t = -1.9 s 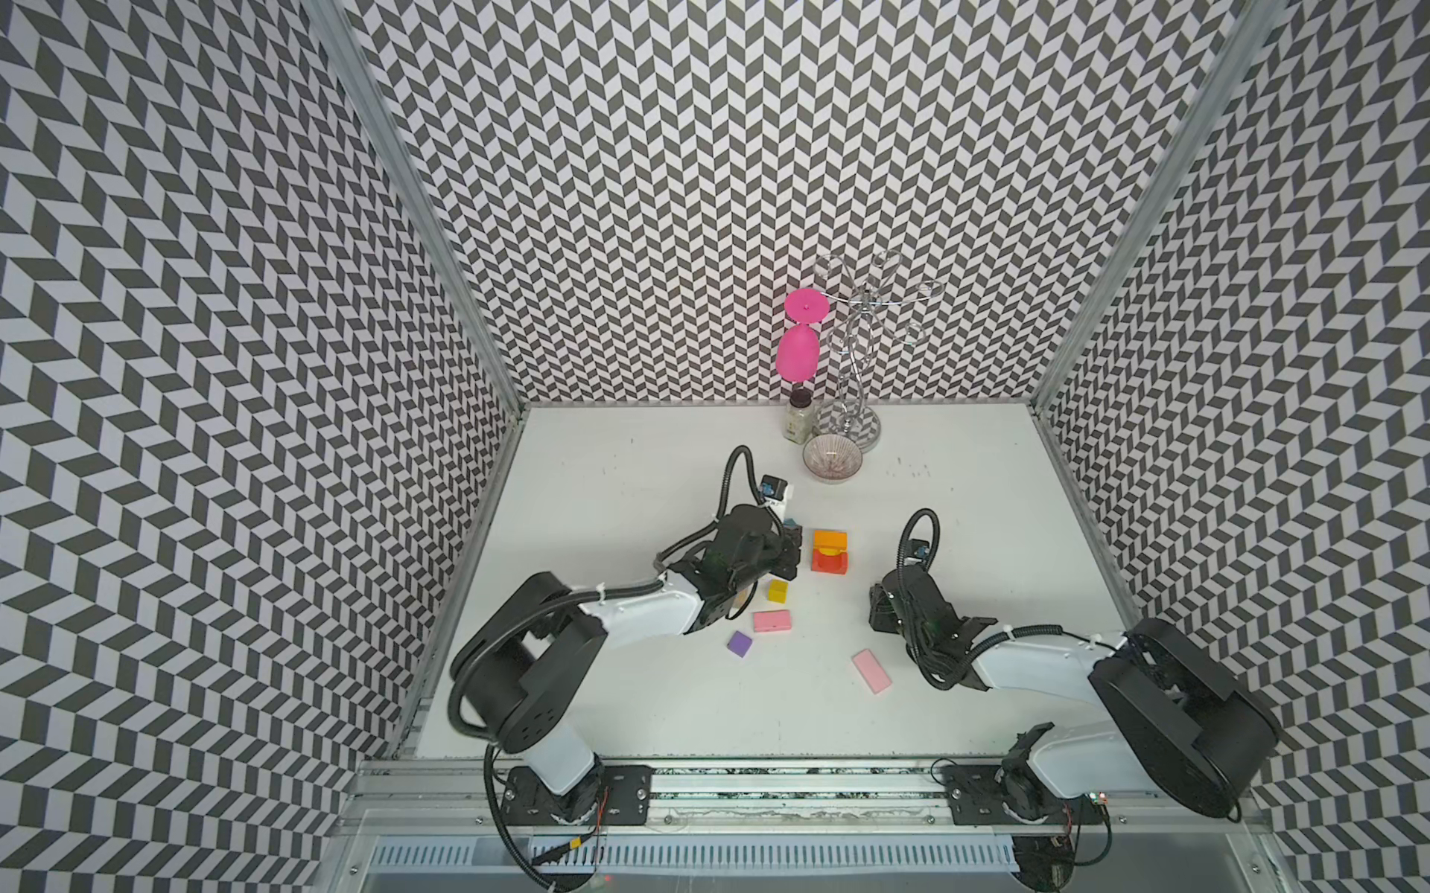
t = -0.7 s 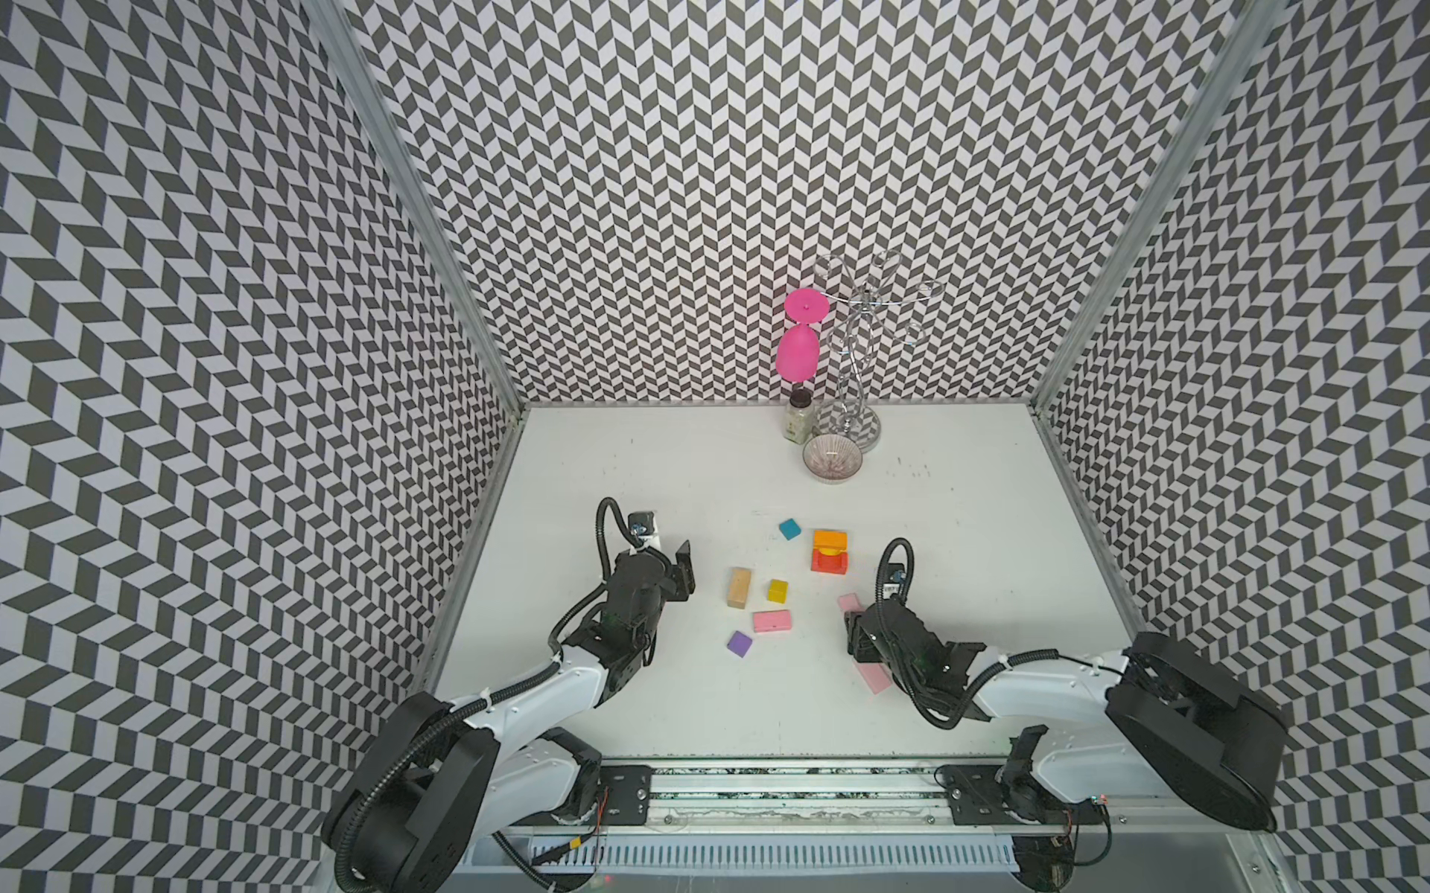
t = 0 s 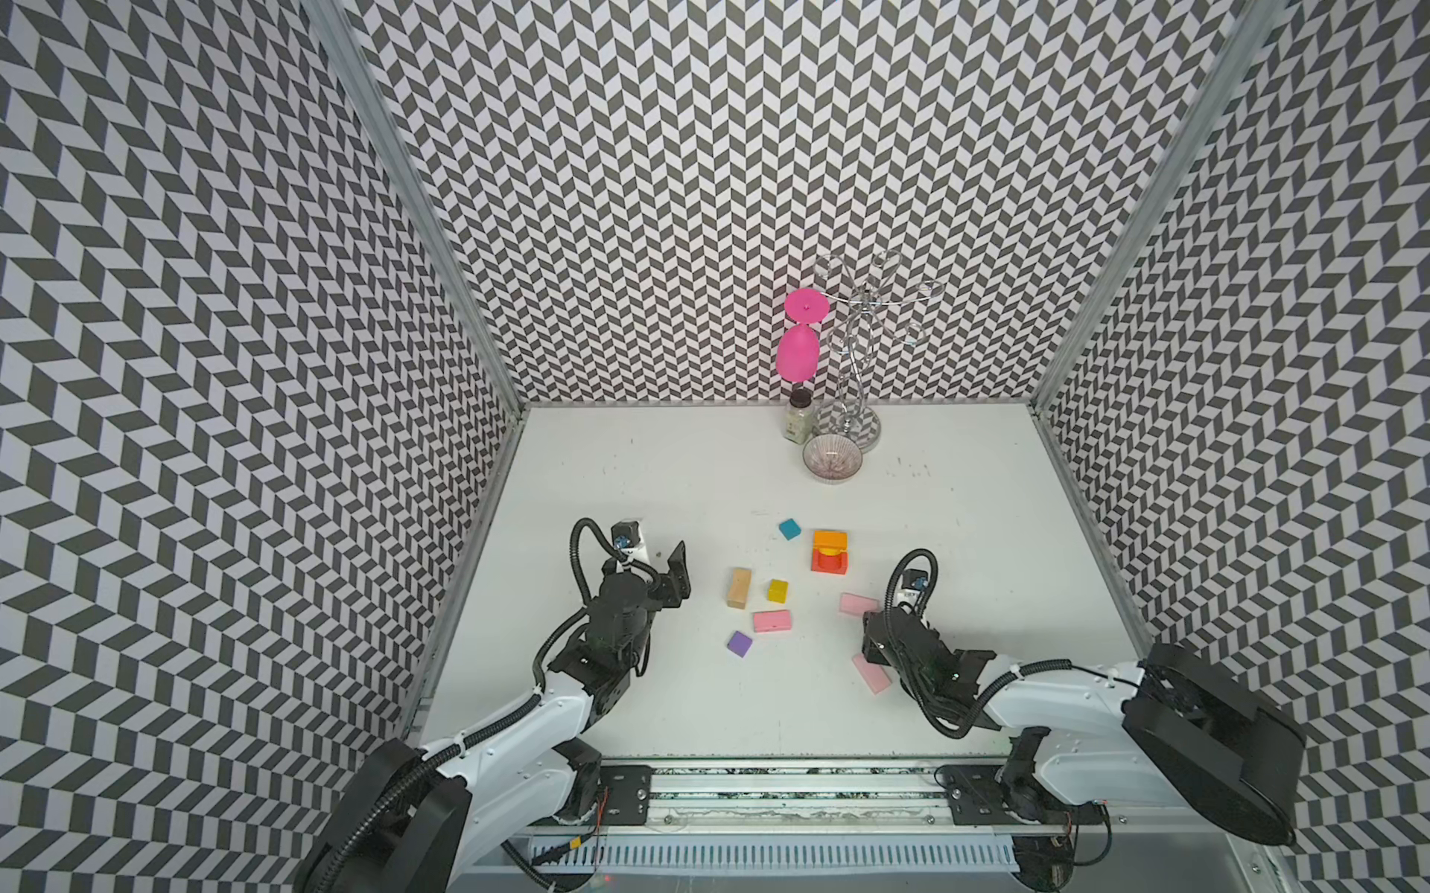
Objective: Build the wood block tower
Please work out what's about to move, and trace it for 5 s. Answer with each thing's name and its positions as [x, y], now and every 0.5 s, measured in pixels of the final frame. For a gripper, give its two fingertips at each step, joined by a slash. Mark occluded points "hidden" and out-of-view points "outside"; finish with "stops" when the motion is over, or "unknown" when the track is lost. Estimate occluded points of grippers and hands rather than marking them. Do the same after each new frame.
right gripper: [862, 632]/[869, 612] [846, 627]/[856, 605] [832, 623]/[846, 601] [828, 623]/[843, 601] [822, 622]/[839, 599] [818, 621]/[836, 598] [820, 604]/[834, 583] [817, 584]/[834, 566] [809, 573]/[837, 558] stops

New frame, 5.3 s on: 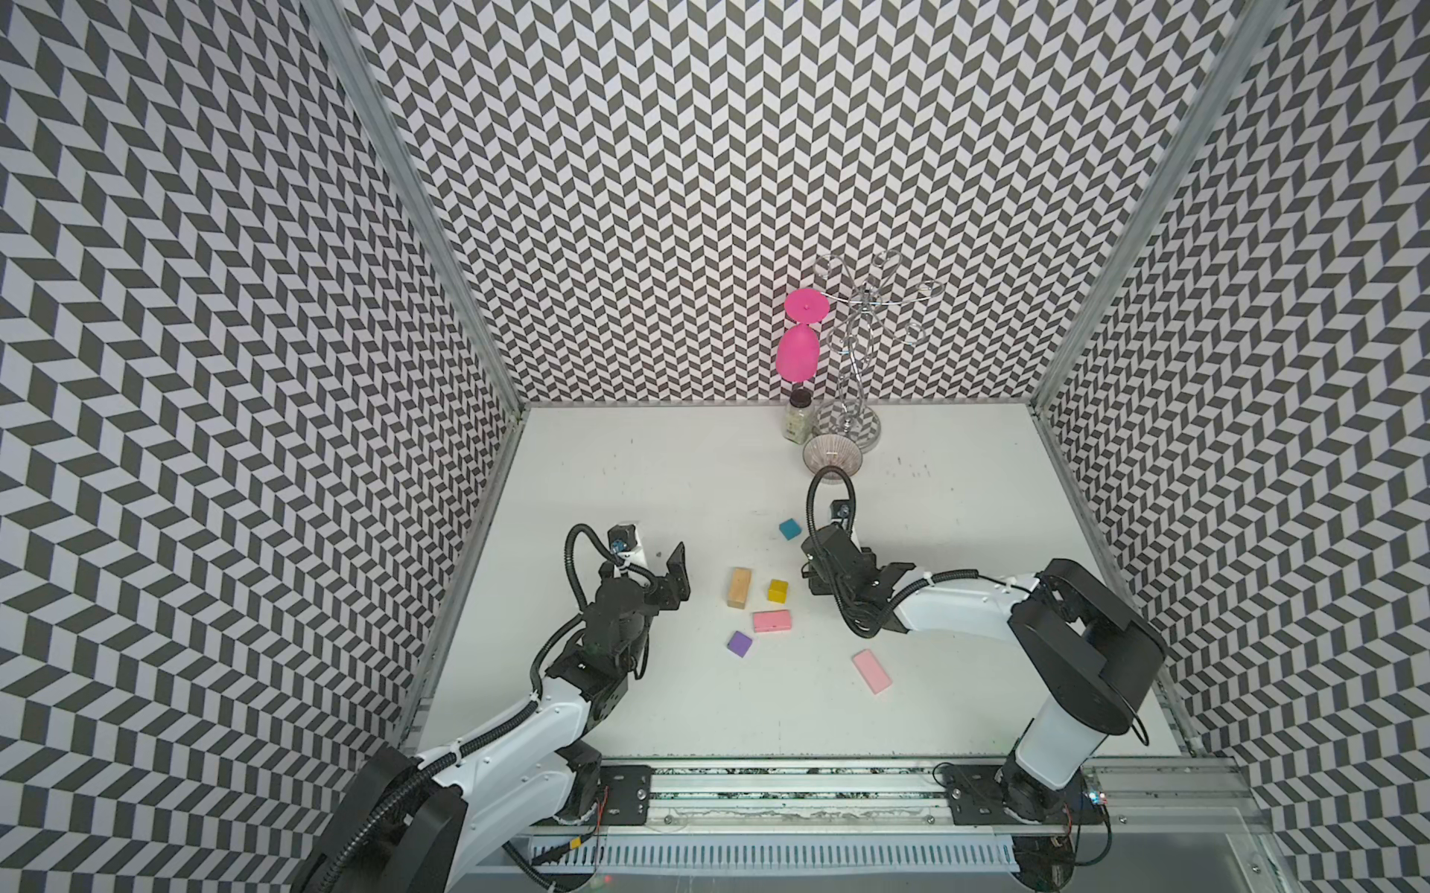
left gripper: [648, 551]/[682, 542] [648, 551]/[682, 542] [665, 554]/[698, 549] [707, 561]/[741, 566] [757, 559]/[787, 573] [797, 550]/[818, 571] stops
right gripper: [809, 567]/[842, 556] [806, 566]/[844, 555] [814, 565]/[847, 551] [837, 565]/[852, 544] [851, 549]/[856, 524] [846, 522]/[850, 498] stops

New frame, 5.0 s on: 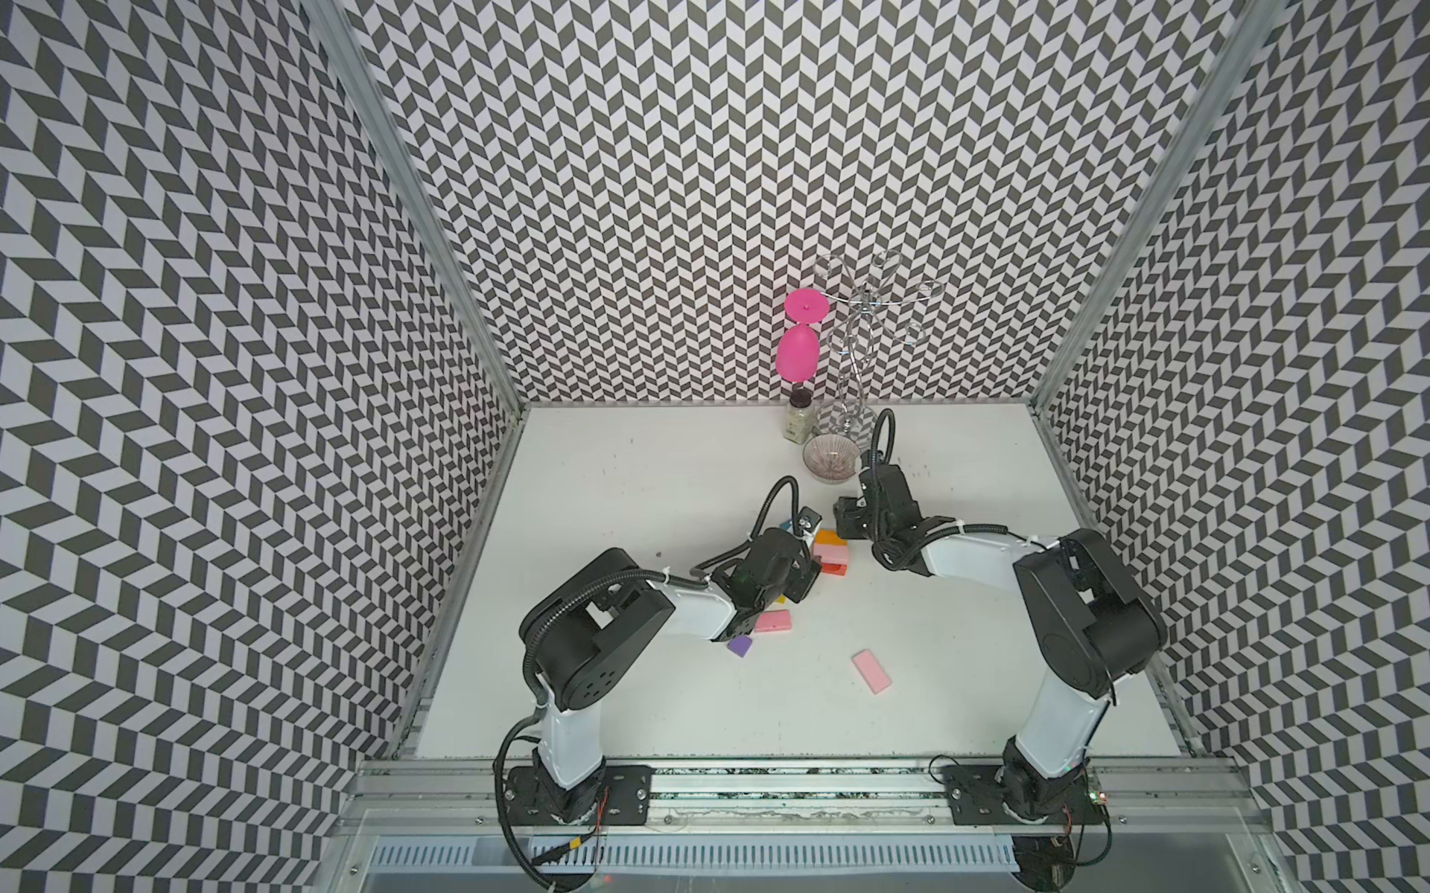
left gripper: [807, 547]/[820, 565] [800, 549]/[813, 567] [755, 484]/[787, 478] [721, 492]/[767, 487] [753, 542]/[790, 545] [786, 565]/[811, 572] [789, 566]/[811, 573] stops
right gripper: [838, 525]/[842, 500] [840, 525]/[845, 500] [840, 525]/[845, 500] [849, 527]/[853, 503] [858, 567]/[858, 545] [857, 591]/[855, 571] stops

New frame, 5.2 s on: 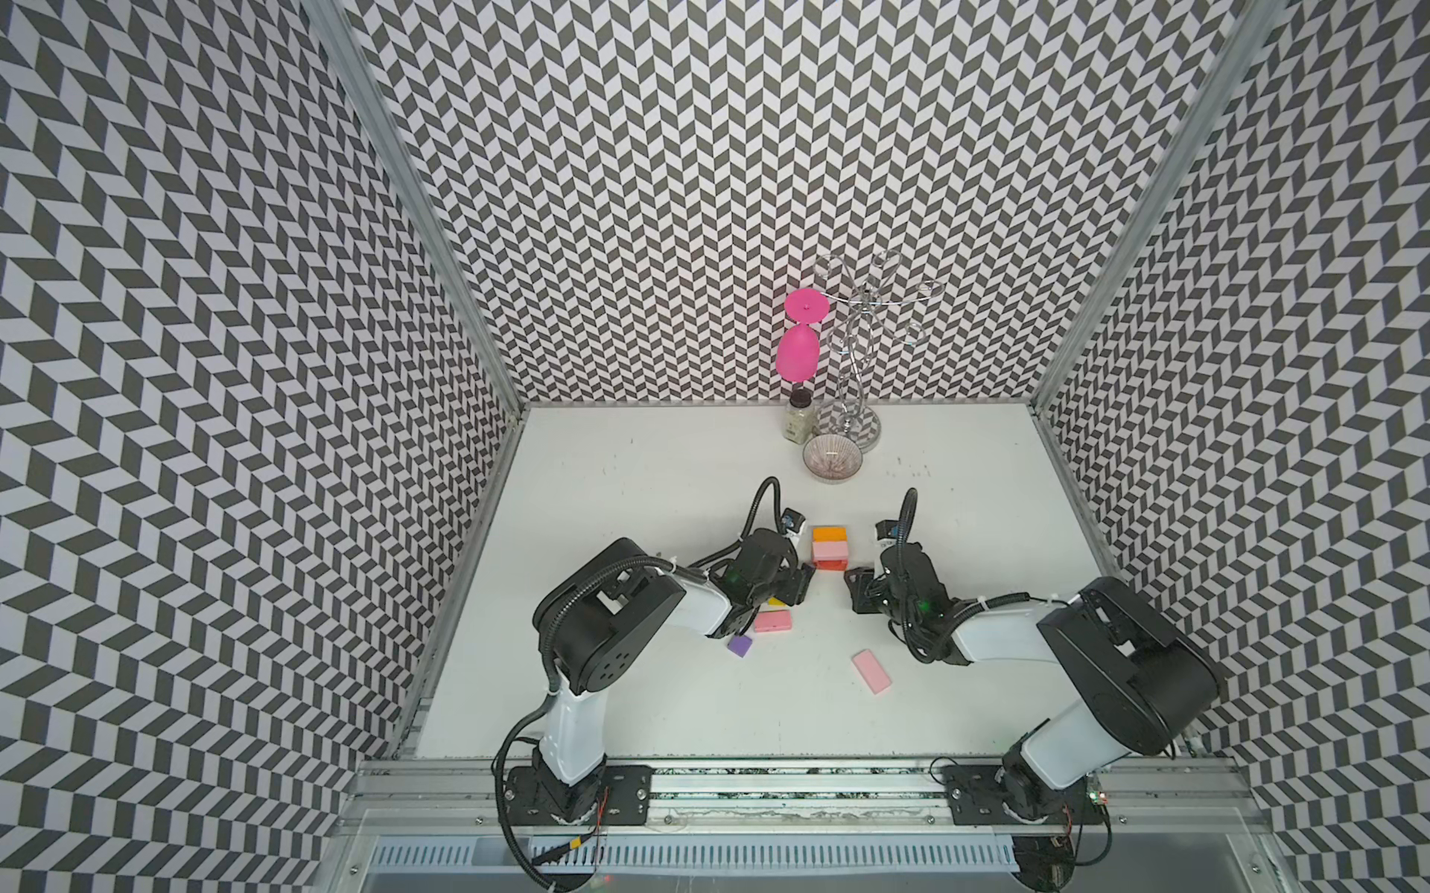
natural wood block: hidden hidden hidden hidden [735, 587] hidden hidden hidden hidden hidden [780, 545]
left gripper: [800, 560]/[813, 569] [800, 559]/[813, 568] [794, 555]/[809, 563] [705, 552]/[732, 548] [599, 549]/[640, 533] [587, 549]/[633, 532] [575, 549]/[626, 530] stops
right gripper: [849, 592]/[847, 572] [849, 590]/[845, 570] [862, 588]/[859, 568] [848, 585]/[860, 569] [814, 584]/[843, 573] [771, 590]/[802, 578] [728, 596]/[761, 583] [712, 596]/[744, 584] [715, 587]/[745, 575] [741, 570]/[765, 555] [776, 558]/[792, 540]

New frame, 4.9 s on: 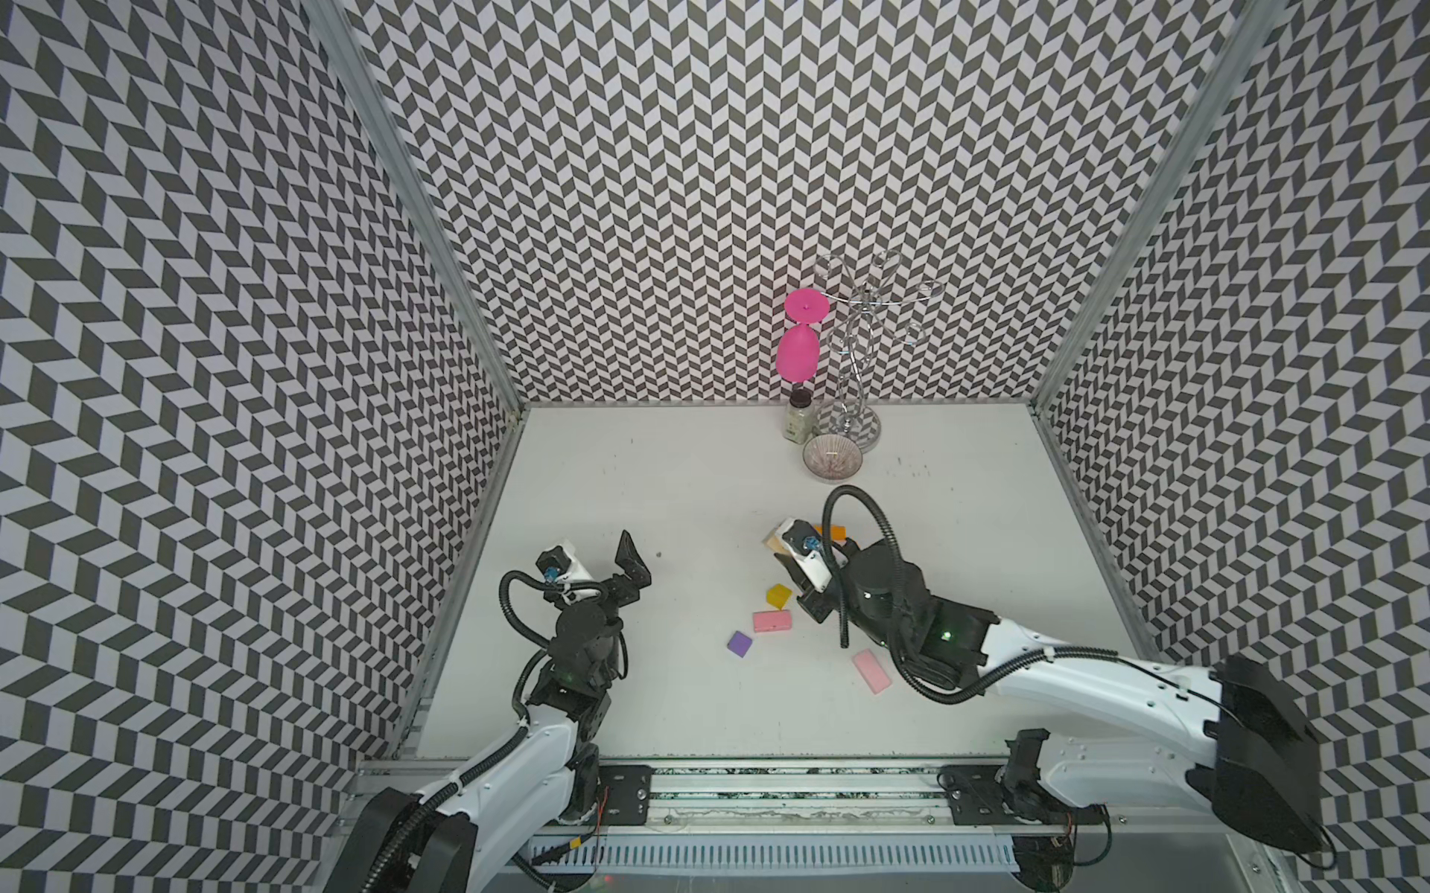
natural wood block: [777, 540] [789, 563] hidden [793, 516] [814, 531] [820, 538] [855, 513] [891, 536] hidden hidden [898, 542]
left gripper: [570, 547]/[626, 529] [572, 547]/[628, 531] [572, 547]/[628, 531] [574, 542]/[630, 527] [572, 540]/[628, 525] [572, 540]/[628, 525] [604, 538]/[659, 529] [668, 531]/[722, 536] [682, 540]/[731, 547] [714, 528]/[750, 526] [745, 521]/[769, 513]
right gripper: [773, 554]/[791, 536] [786, 576]/[798, 556] [786, 587]/[800, 565] [796, 529]/[802, 507] [813, 537]/[817, 517] [822, 542]/[825, 522] [854, 525]/[859, 504] [887, 549]/[889, 525] [885, 551]/[883, 527] [880, 539]/[878, 512] [872, 533]/[870, 505]

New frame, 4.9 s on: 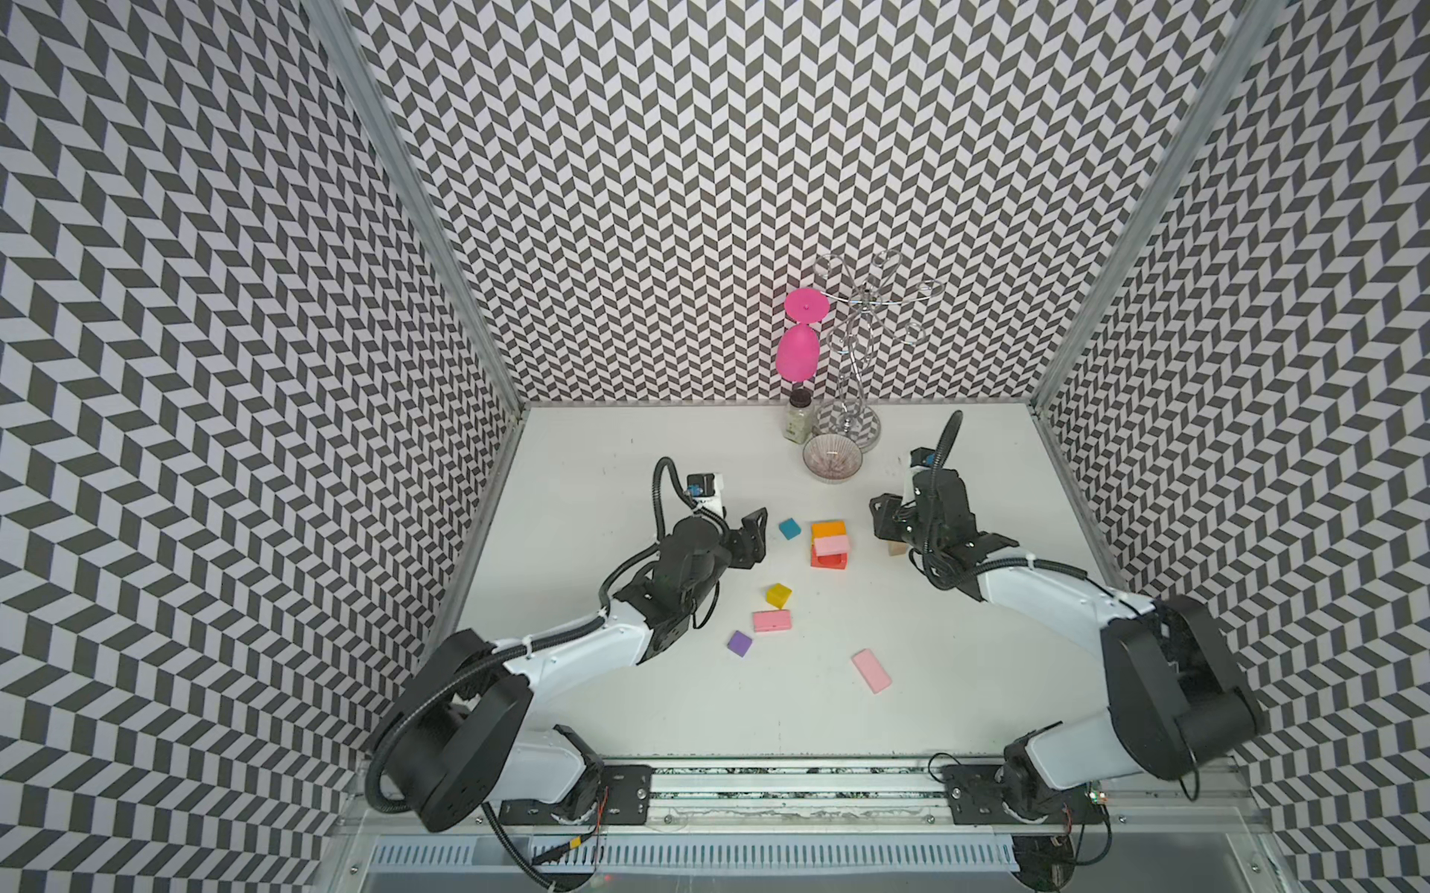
left gripper: [740, 518]/[766, 509] [764, 531]/[780, 531] [782, 538]/[798, 542] [796, 542]/[809, 549] [800, 545]/[813, 551] [802, 545]/[815, 554] [803, 545]/[817, 554] [801, 547]/[814, 556] [795, 550]/[809, 559] [788, 562]/[803, 571] [791, 567]/[807, 576]
right gripper: [876, 529]/[874, 500] [856, 549]/[858, 525] [851, 551]/[856, 527] [847, 554]/[851, 529] [845, 556]/[849, 531] [843, 558]/[847, 533] [842, 561]/[847, 536] [848, 565]/[852, 539] [857, 568]/[861, 542] [860, 584]/[865, 558] [854, 594]/[858, 567]

